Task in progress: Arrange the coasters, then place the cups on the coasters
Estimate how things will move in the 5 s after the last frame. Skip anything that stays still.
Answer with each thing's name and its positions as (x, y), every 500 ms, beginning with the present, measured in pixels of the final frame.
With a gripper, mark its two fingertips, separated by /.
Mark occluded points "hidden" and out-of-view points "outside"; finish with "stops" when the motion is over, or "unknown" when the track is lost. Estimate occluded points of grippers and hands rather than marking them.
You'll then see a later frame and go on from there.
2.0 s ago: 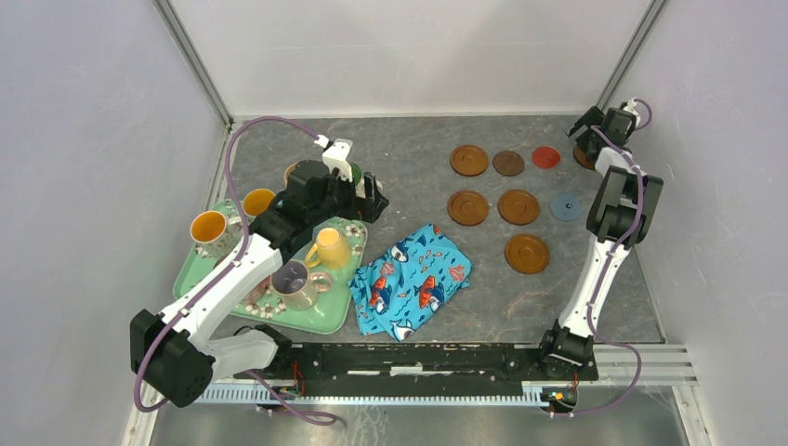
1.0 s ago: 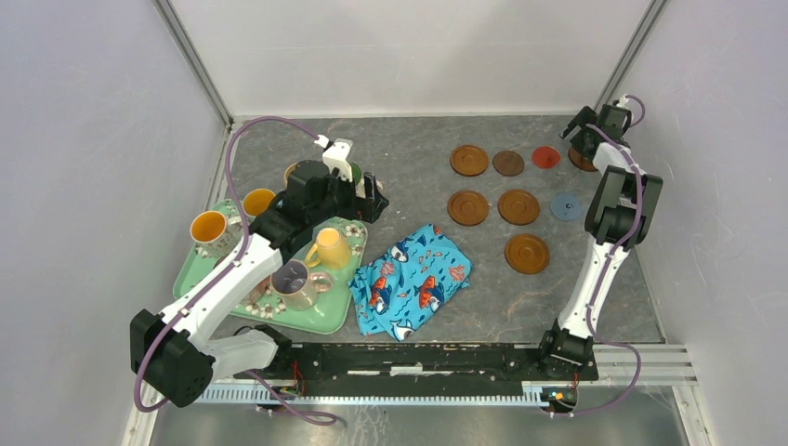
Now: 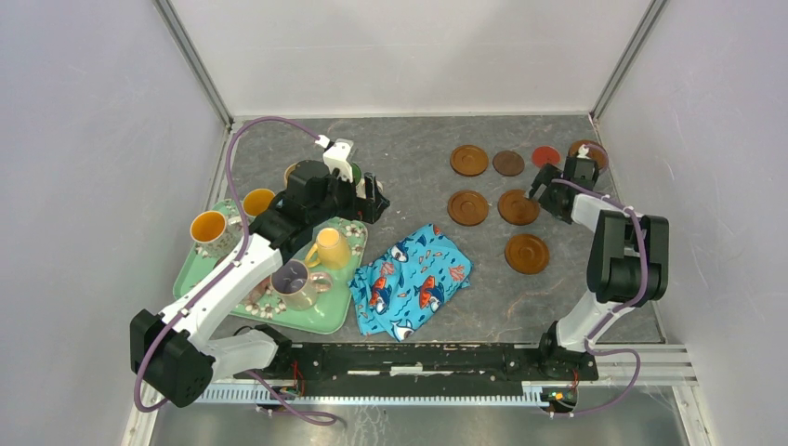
brown wooden coaster: (527, 254) (527, 254) (527, 254) (527, 254) (527, 254) (527, 254) (527, 254) (527, 254) (527, 254) (527, 254) (557, 252)
robot's right gripper: (528, 195)/(555, 211) (512, 194)/(539, 208) (509, 194)/(536, 207) (541, 185)/(568, 201) (557, 200)/(583, 219) (546, 192)/(572, 210) (542, 198)/(568, 215) (514, 227)/(543, 242) (503, 232)/(533, 245) (497, 238)/(528, 251) (533, 231)/(563, 249)

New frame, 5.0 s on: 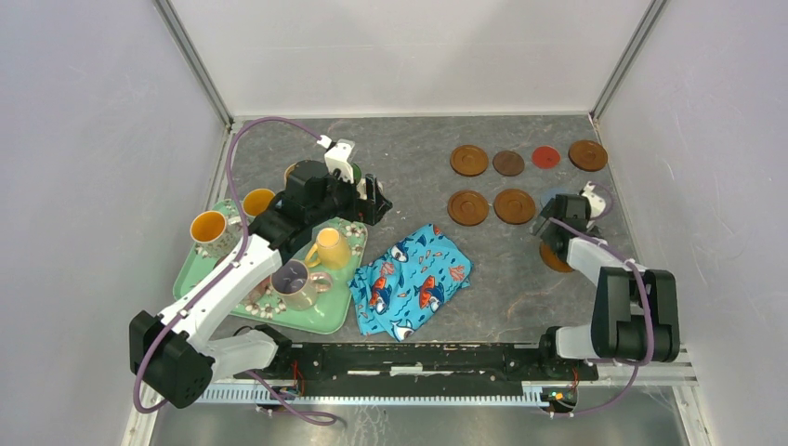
brown wooden coaster: (561, 251) (586, 235) (589, 230) (592, 224) (592, 223) (593, 218) (596, 206) (597, 200) stops
robot's left gripper: (362, 195)/(391, 204) (361, 194)/(391, 203) (361, 194)/(391, 203) (361, 194)/(390, 203) (361, 194)/(391, 203) (362, 195)/(391, 204) (362, 196)/(391, 205) (362, 196)/(391, 205) (357, 194)/(388, 202) (336, 197)/(369, 194) (351, 201)/(382, 184)
robot's right gripper: (539, 230)/(568, 249) (569, 210)/(594, 232) (579, 182)/(603, 204) (580, 181)/(604, 203) (576, 202)/(599, 226) (575, 190)/(598, 214) (579, 176)/(602, 199) (580, 173)/(604, 194) (582, 159)/(608, 180) (518, 180)/(549, 192) (515, 198)/(549, 206)

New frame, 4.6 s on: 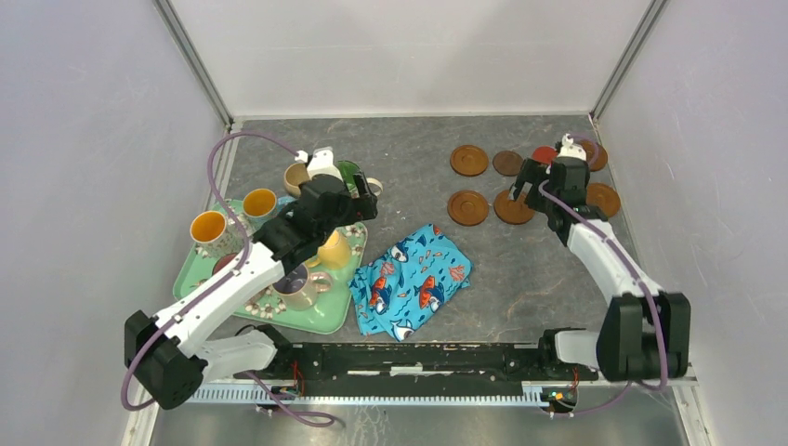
cream mug with green interior: (348, 184) (348, 184) (347, 184) (345, 182) (344, 177) (357, 172) (369, 169) (372, 169) (374, 169) (379, 168) (395, 171)
robot's left gripper: (340, 204)/(374, 197) (357, 196)/(385, 176) (358, 197)/(378, 173) (349, 196)/(366, 174) (359, 186)/(365, 180) (367, 186)/(372, 183) (378, 191)/(385, 189) (373, 196)/(390, 192) (377, 195)/(387, 193) (382, 192)/(387, 192) (391, 193)/(396, 193)
robot's right gripper: (512, 188)/(544, 198) (516, 202)/(550, 210) (509, 211)/(544, 217) (507, 212)/(541, 218) (506, 214)/(540, 219) (507, 214)/(541, 219) (507, 214)/(541, 220) (507, 214)/(541, 219) (511, 202)/(547, 206) (519, 207)/(557, 211) (521, 207)/(559, 210)

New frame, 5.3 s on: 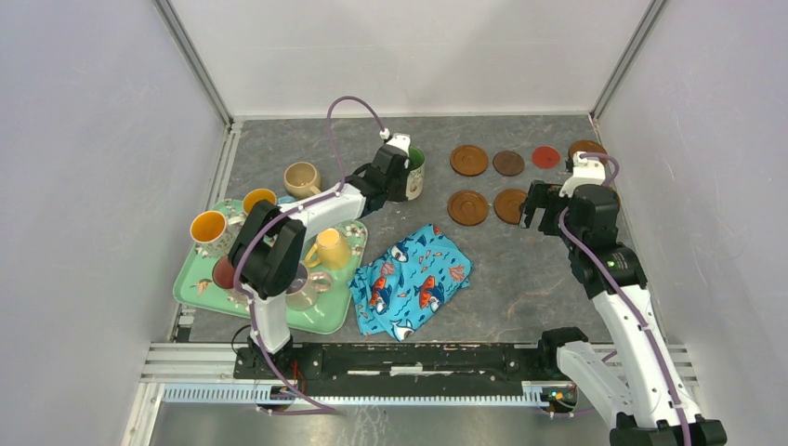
cream mug with green interior: (408, 172) (450, 146) (462, 146) (473, 146) stops
robot's left gripper: (400, 187)/(404, 188) (439, 160)/(443, 161) (458, 157)/(462, 159) (462, 156)/(466, 158) (462, 154)/(466, 156) (462, 149)/(469, 152) (461, 143)/(475, 150) (449, 143)/(474, 154) (423, 139)/(455, 147) (358, 203)/(393, 201) (320, 226)/(354, 214)
robot's right gripper: (521, 205)/(559, 208) (518, 199)/(556, 201) (518, 197)/(556, 199) (517, 198)/(555, 200) (516, 199)/(555, 200) (517, 199)/(555, 200) (516, 199)/(555, 200) (516, 200)/(554, 201) (509, 204)/(546, 204) (505, 212)/(540, 212) (493, 214)/(528, 212)

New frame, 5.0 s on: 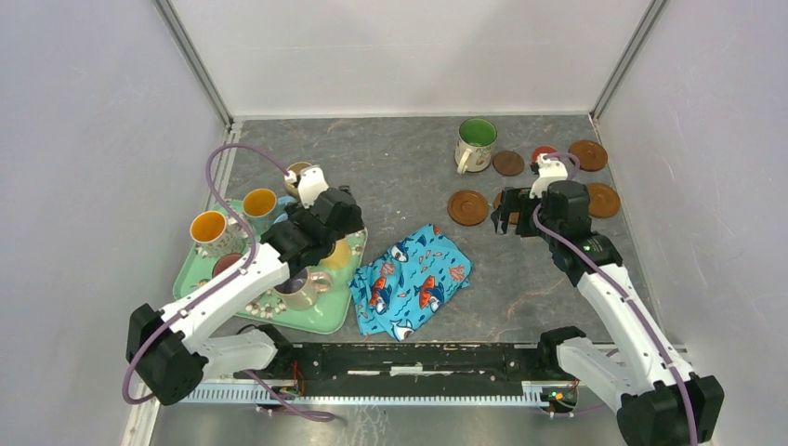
beige mug: (303, 181) hidden hidden (303, 177) (305, 176) (328, 168) (366, 166) (421, 181) (469, 194) stops
robot's left gripper: (317, 226)/(351, 213) (302, 199)/(330, 181) (304, 195)/(322, 183) (308, 196)/(321, 188) (317, 195)/(321, 193) (328, 191)/(332, 189) (366, 182)/(371, 182) (412, 202)/(417, 204) (456, 213)/(460, 216) (462, 217)/(466, 220) (462, 213)/(467, 216)
robot's right gripper: (491, 215)/(526, 212) (485, 217)/(520, 212) (490, 215)/(525, 211) (492, 217)/(528, 213) (492, 217)/(528, 213) (496, 214)/(532, 211) (499, 210)/(536, 207) (512, 202)/(551, 203) stops

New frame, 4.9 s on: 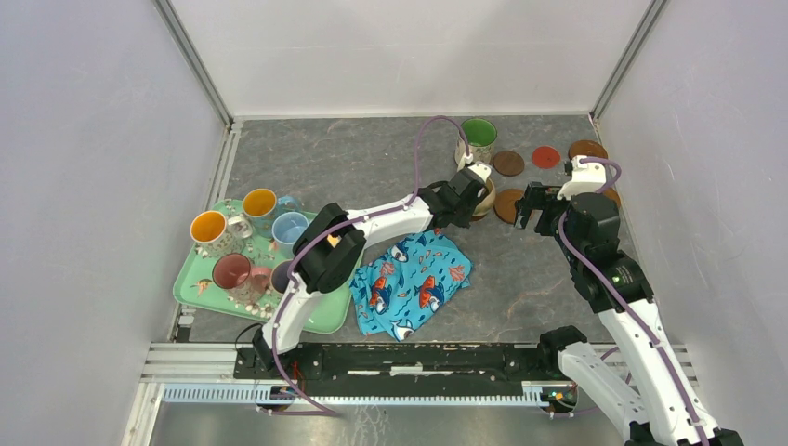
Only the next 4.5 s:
robot's left gripper: (463, 214)/(467, 216) (462, 213)/(466, 215) (458, 208)/(468, 214) (448, 199)/(474, 212) (431, 195)/(460, 209) (368, 202)/(401, 209) (320, 218)/(355, 215) (310, 236)/(343, 228) (320, 242)/(352, 235) (326, 244)/(359, 239)
robot's right gripper: (517, 200)/(556, 202) (516, 201)/(556, 202) (515, 201)/(555, 202) (515, 201)/(554, 202) (511, 203)/(550, 204) (501, 206)/(538, 205) (497, 208)/(533, 206) stops

